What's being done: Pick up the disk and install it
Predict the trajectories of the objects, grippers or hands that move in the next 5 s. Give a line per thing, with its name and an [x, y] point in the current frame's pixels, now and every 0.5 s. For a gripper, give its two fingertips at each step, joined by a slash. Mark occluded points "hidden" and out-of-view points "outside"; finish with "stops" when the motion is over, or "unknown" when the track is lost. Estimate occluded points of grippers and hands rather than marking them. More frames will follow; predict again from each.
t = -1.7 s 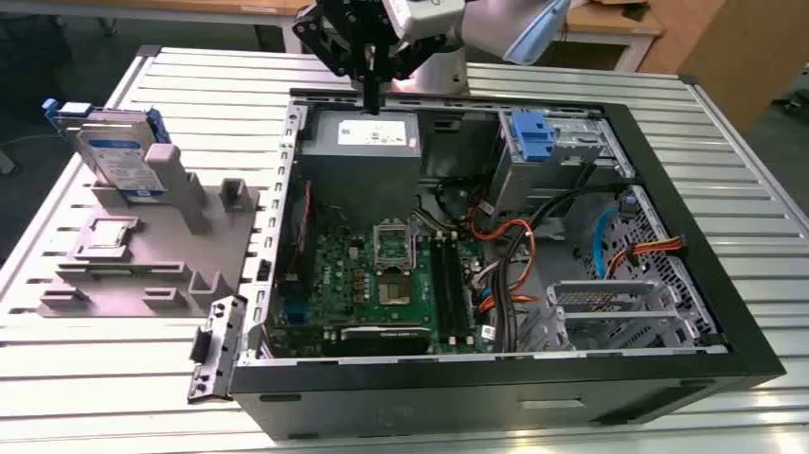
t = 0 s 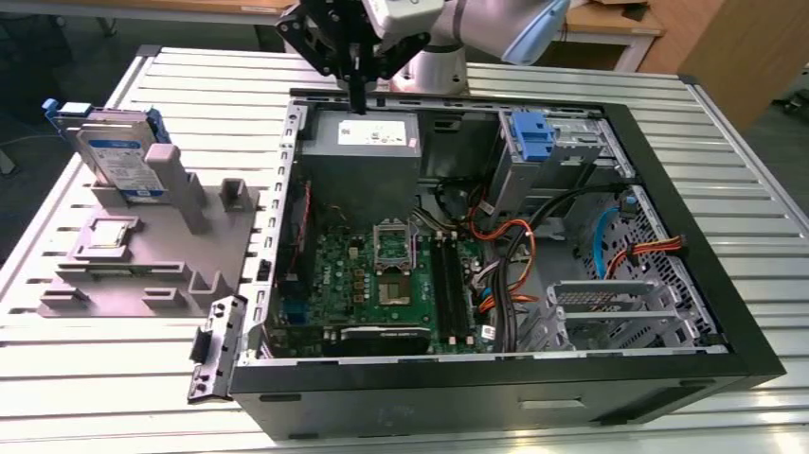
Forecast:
gripper: [364, 110]/[364, 110] [357, 106]/[357, 106] [348, 104]/[348, 104] [344, 104]/[344, 104] [344, 104]/[344, 104] [341, 104]/[341, 104] [336, 104]/[335, 104] [326, 104]/[326, 104] [314, 103]/[314, 103] [304, 99]/[304, 98] [288, 98]/[288, 98]

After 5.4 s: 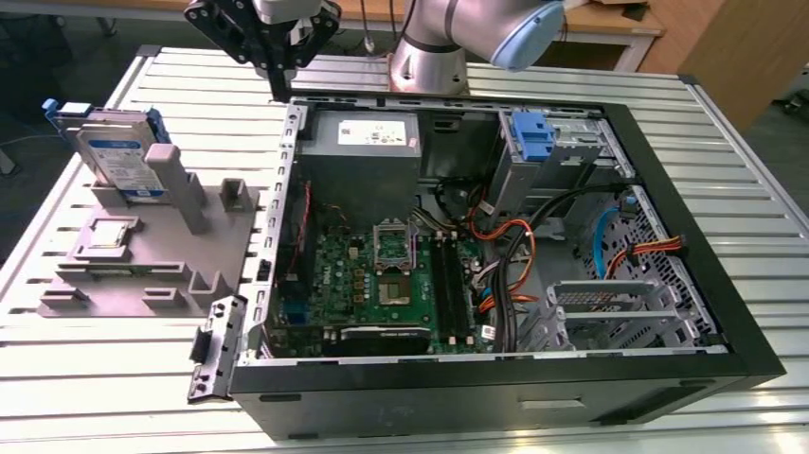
gripper: [287, 98]/[287, 98] [287, 98]/[287, 98] [285, 98]/[285, 98] [278, 98]/[278, 98] [270, 97]/[270, 97] [262, 97]/[261, 97] [254, 97]/[254, 97] [248, 97]/[248, 97] [242, 97]/[242, 97] [237, 97]/[236, 97] [234, 97]/[234, 97]

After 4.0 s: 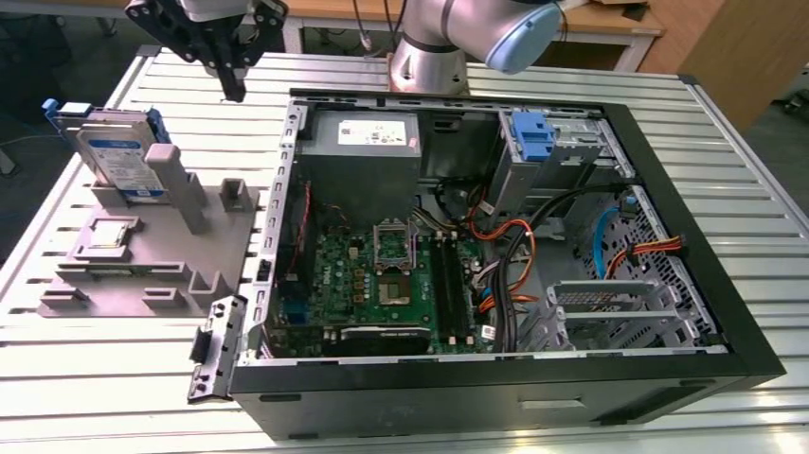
gripper: [242, 97]/[242, 97] [237, 97]/[236, 97] [234, 97]/[234, 97] [233, 97]/[233, 97] [231, 94]/[231, 94] [215, 92]/[215, 92] [194, 91]/[194, 91] [179, 91]/[179, 91] [170, 91]/[169, 91] stops

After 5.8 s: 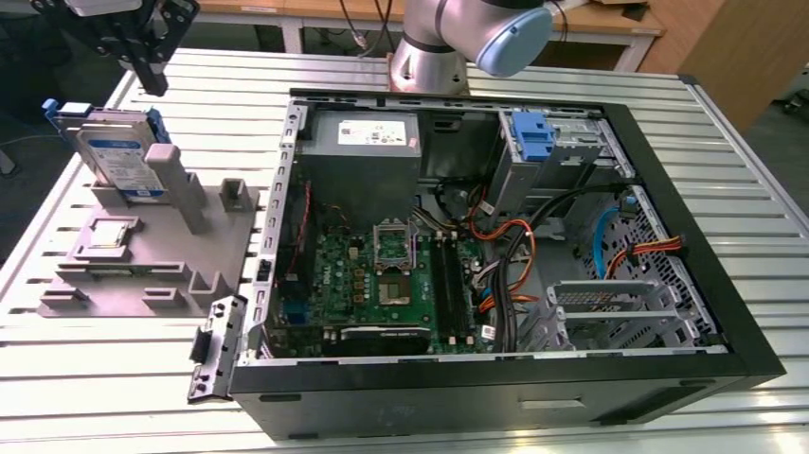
gripper: [162, 91]/[162, 91] [157, 91]/[157, 91] [149, 91]/[149, 91] [137, 90]/[137, 90] [125, 89]/[124, 89] [117, 89]/[117, 89] [117, 89]/[116, 89] [116, 89]/[116, 89] [112, 89]/[112, 89] [104, 89]/[104, 89] [96, 89]/[96, 89]

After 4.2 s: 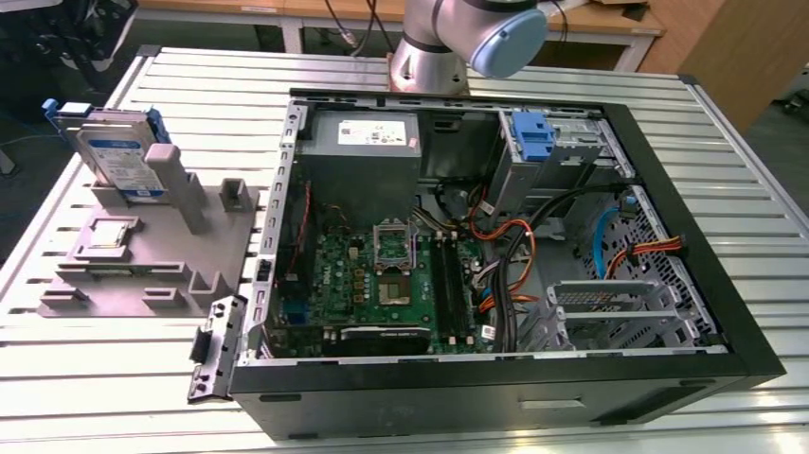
gripper: [109, 89]/[109, 89] [101, 89]/[100, 89] [94, 89]/[94, 89] [91, 88]/[91, 88] [90, 88]/[90, 88] [90, 88]/[90, 88] [90, 88]/[90, 88] [89, 85]/[89, 85] [77, 83]/[76, 83] [65, 82]/[64, 82] [58, 81]/[58, 81]

